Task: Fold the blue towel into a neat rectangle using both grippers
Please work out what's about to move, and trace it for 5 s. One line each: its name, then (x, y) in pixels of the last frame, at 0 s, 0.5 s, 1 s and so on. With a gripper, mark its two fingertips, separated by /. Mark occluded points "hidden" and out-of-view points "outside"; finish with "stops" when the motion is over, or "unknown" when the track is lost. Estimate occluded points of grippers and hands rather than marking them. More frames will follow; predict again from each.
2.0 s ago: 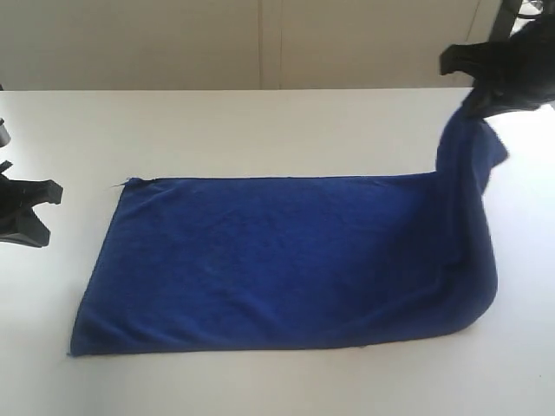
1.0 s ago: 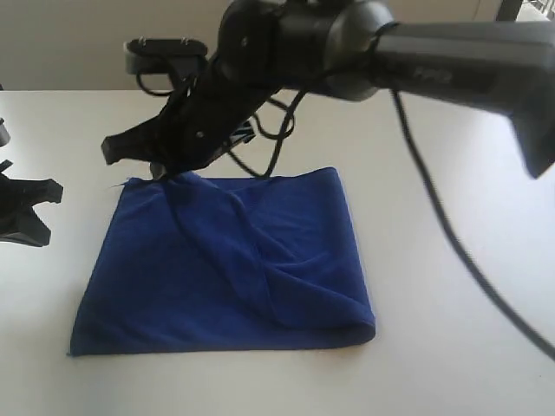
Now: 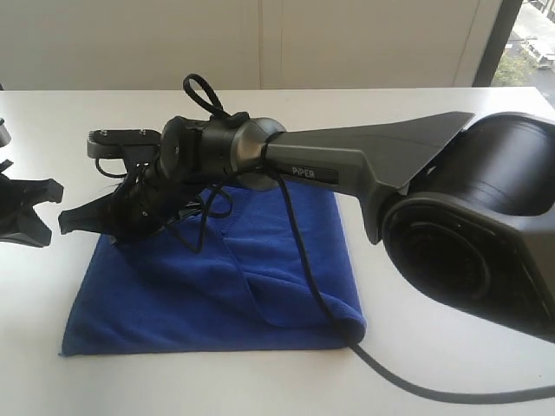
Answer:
blue towel: (219, 266) (212, 265) (209, 265) (209, 265) (209, 265) (210, 268) (211, 274) (208, 275) (200, 277) stops
robot's left gripper: (42, 241)/(45, 240) (42, 241)/(45, 240) (42, 241)/(45, 240) (47, 248)/(51, 247) (231, 243)/(234, 243) (266, 280)/(269, 280) (255, 313)/(258, 314) (201, 327)/(204, 328) (189, 314)/(192, 316) (146, 237)/(149, 238) (136, 251)/(139, 251)
robot's right gripper: (109, 235)/(110, 235) (102, 219)/(104, 219) (74, 233)/(125, 224) (238, 184)/(238, 184) (300, 175)/(300, 175) (292, 199)/(292, 198) (311, 210)/(311, 210) (338, 236)/(338, 236) (323, 187)/(323, 187) (265, 187)/(265, 187) (285, 220)/(285, 220)

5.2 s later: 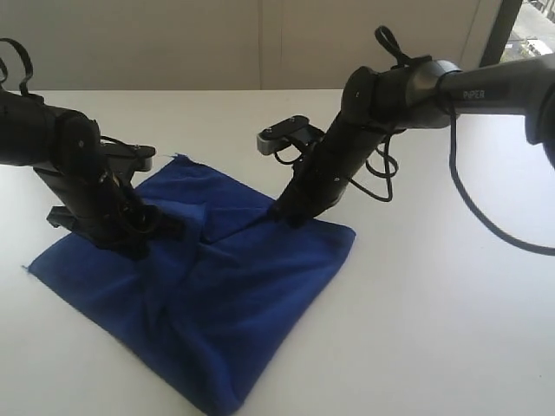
blue towel: (198, 277) (213, 267) (225, 262) (234, 264) (234, 264) (239, 266) (239, 239) (235, 243) (240, 249) (244, 255) (246, 257)
robot's left gripper: (140, 256)/(143, 257) (155, 234)/(158, 235) (182, 217)/(185, 218) (186, 192)/(189, 192) (224, 295)/(227, 296) (213, 311)/(216, 312) (194, 272)/(197, 273) (199, 281)/(202, 282) (189, 319)/(192, 321) (183, 317)/(186, 319) (192, 257)/(195, 259)
robot's right gripper: (294, 224)/(294, 224) (316, 236)/(316, 236) (346, 264)/(346, 264) (330, 190)/(330, 190) (311, 249)/(311, 249) (324, 262)/(324, 262) (338, 277)/(338, 277) (326, 259)/(327, 259) (330, 292)/(330, 292) (358, 323)/(358, 323) (330, 217)/(331, 217)

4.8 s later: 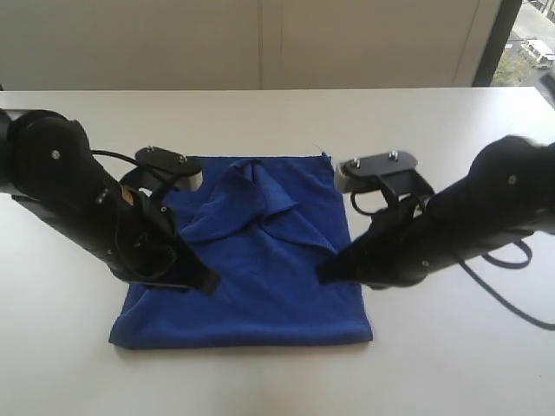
robot's left gripper: (186, 285)/(189, 286) (133, 223)/(137, 223) (28, 224)/(32, 223) stops
robot's right gripper: (350, 280)/(350, 280) (317, 174)/(317, 174) (295, 183)/(296, 183) (279, 187)/(301, 191) (289, 203)/(293, 204) (297, 158)/(297, 158) (324, 138)/(325, 138) (337, 149)/(337, 149) (325, 164)/(349, 154) (347, 156)/(351, 155) (336, 241)/(336, 241)

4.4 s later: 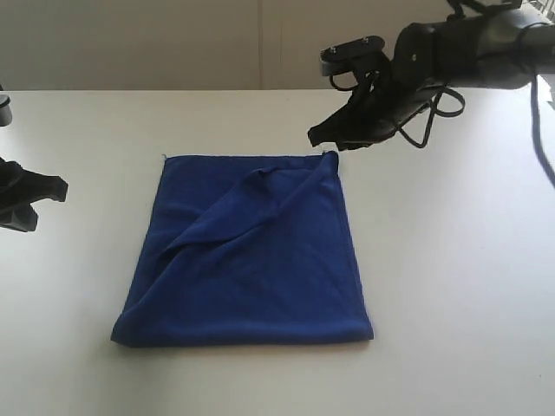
blue towel: (248, 257) (248, 257) (248, 257) (248, 257) (252, 259) (260, 263) stops
robot's left gripper: (26, 223)/(30, 222) (26, 223)/(30, 222) (26, 223)/(30, 222) (26, 223)/(30, 222) (26, 223)/(30, 222) (26, 223)/(30, 222) (28, 212)/(32, 211) (121, 200)/(124, 200) (239, 188)/(241, 189) (272, 203)/(305, 215) (276, 204)/(306, 219)
robot's right gripper: (339, 147)/(353, 142) (341, 222)/(341, 222) (343, 272)/(343, 272) (332, 265)/(333, 265) (343, 283)/(343, 283) (355, 289)/(356, 289) (345, 200)/(345, 200) (369, 199)/(369, 199) (381, 201)/(381, 201) stops

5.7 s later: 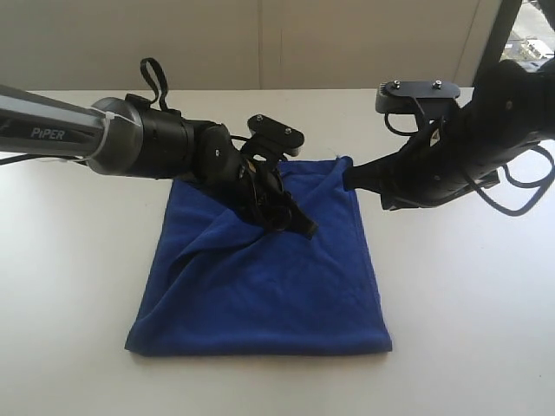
robot's left gripper: (285, 215)/(296, 221) (288, 199)/(292, 201) (271, 189)/(293, 198) (275, 185)/(290, 192) (261, 187)/(293, 201) (271, 197)/(306, 213) (265, 181)/(298, 196) (218, 173)/(250, 182) (232, 167)/(265, 177) (248, 193)/(280, 207) (250, 188)/(281, 203)

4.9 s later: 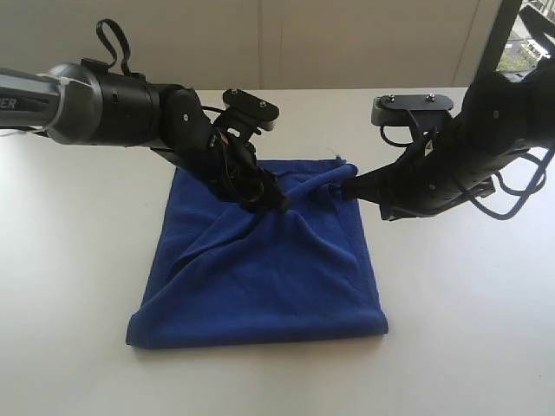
robot's left gripper: (249, 190)/(281, 204) (244, 185)/(274, 202) (245, 194)/(276, 210) (250, 200)/(274, 211) (263, 206)/(265, 207) (217, 141)/(219, 142) (182, 148)/(184, 149) (180, 167)/(185, 168) (162, 157)/(201, 167) (171, 185)/(174, 185) (193, 151)/(196, 152)
robot's right gripper: (384, 213)/(384, 213) (384, 213)/(384, 213) (384, 213)/(384, 213) (384, 213)/(384, 213) (384, 213)/(384, 213) (384, 213)/(384, 213) (384, 213)/(384, 213) (385, 216)/(385, 216) (385, 216)/(385, 216) (396, 163)/(396, 163) (358, 154)/(358, 154)

